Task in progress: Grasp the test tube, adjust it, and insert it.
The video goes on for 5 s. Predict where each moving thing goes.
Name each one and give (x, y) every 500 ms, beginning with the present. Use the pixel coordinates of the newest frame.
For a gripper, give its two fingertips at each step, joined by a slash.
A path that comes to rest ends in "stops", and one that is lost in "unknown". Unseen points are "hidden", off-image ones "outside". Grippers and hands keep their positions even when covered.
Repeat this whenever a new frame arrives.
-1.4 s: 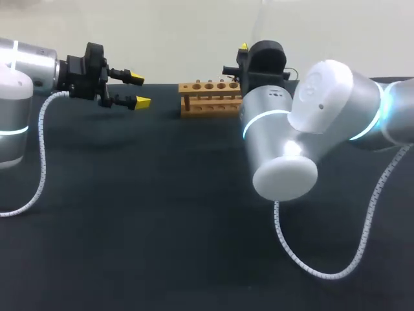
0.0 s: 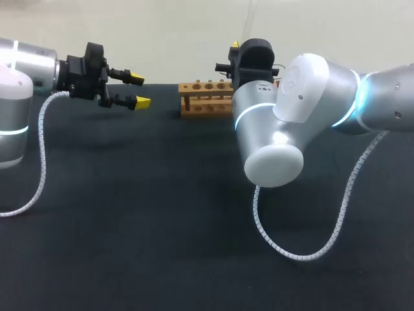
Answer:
clear test tube: (246, 33) (249, 35) (250, 37) (252, 39) (254, 40) (256, 41) (256, 48) (250, 58) (247, 63) (247, 70) (246, 71)
robot's right gripper: (238, 46)/(246, 47) (240, 49)/(248, 50) (241, 53)/(250, 53) (244, 51)/(252, 52) (247, 51)/(255, 52) (248, 53)/(256, 54) (247, 59)/(255, 60) (243, 62)/(251, 63) (242, 67)/(250, 68) (242, 69)/(251, 69) (238, 65)/(252, 66)

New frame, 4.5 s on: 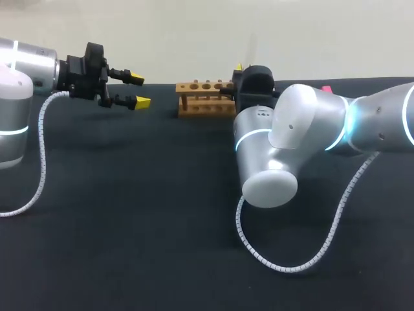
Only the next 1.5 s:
robot's right gripper: (242, 69)/(251, 69) (238, 65)/(252, 66) (234, 63)/(249, 64) (240, 65)/(248, 65)

